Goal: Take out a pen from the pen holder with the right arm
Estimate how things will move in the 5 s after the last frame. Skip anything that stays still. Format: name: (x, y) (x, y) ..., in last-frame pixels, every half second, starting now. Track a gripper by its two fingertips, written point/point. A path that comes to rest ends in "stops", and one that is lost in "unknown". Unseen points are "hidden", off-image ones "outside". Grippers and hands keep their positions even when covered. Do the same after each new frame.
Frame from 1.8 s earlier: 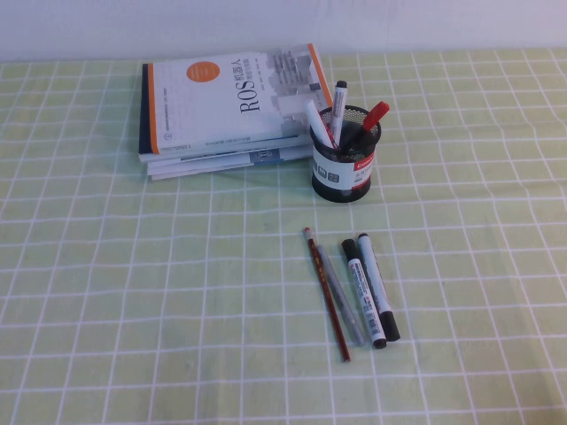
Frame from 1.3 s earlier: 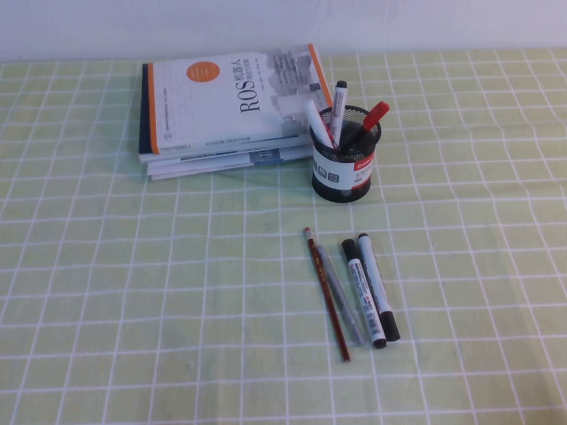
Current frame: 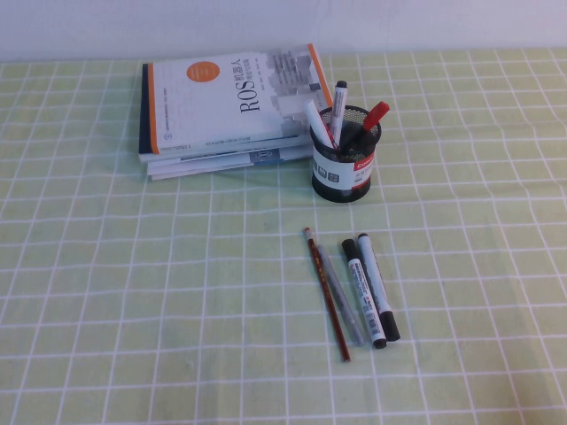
black robot gripper: outside outside outside (448, 233)/(460, 199) (415, 173)/(445, 156) (387, 127)/(429, 122) (377, 116)/(417, 114) (360, 107)/(399, 105) (361, 103)/(395, 103) (362, 98)/(391, 101) (368, 91)/(388, 93)

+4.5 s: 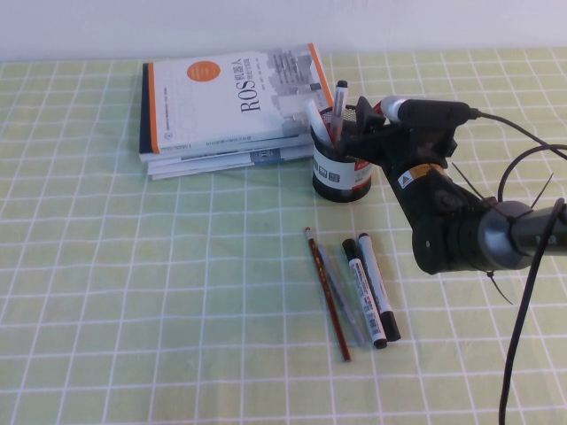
red and black pen: (357, 140) (360, 135) (359, 130) (360, 102) (381, 103) (406, 223) (403, 276) (392, 275) (393, 280) stops
black robot gripper: (362, 98)/(391, 101) (368, 91)/(388, 93) (366, 85)/(382, 85) (362, 49)/(380, 49) (364, 55)/(376, 30) (370, 159)/(394, 140) (362, 209)/(389, 197) (348, 209)/(375, 199) (346, 215)/(373, 204) (346, 215)/(377, 199) (433, 246)/(465, 223)

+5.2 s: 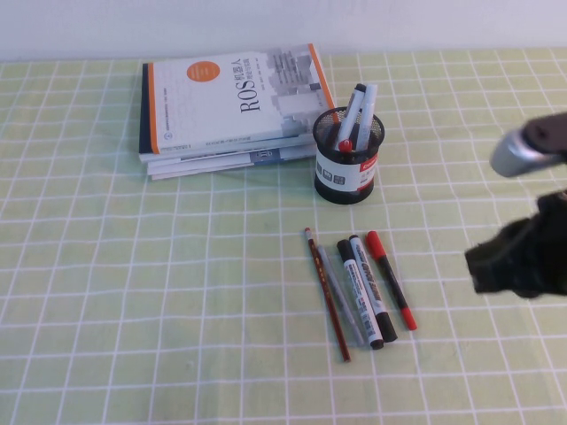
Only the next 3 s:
black robot gripper: (468, 259)/(501, 232) (500, 307)/(525, 345) outside outside outside outside outside

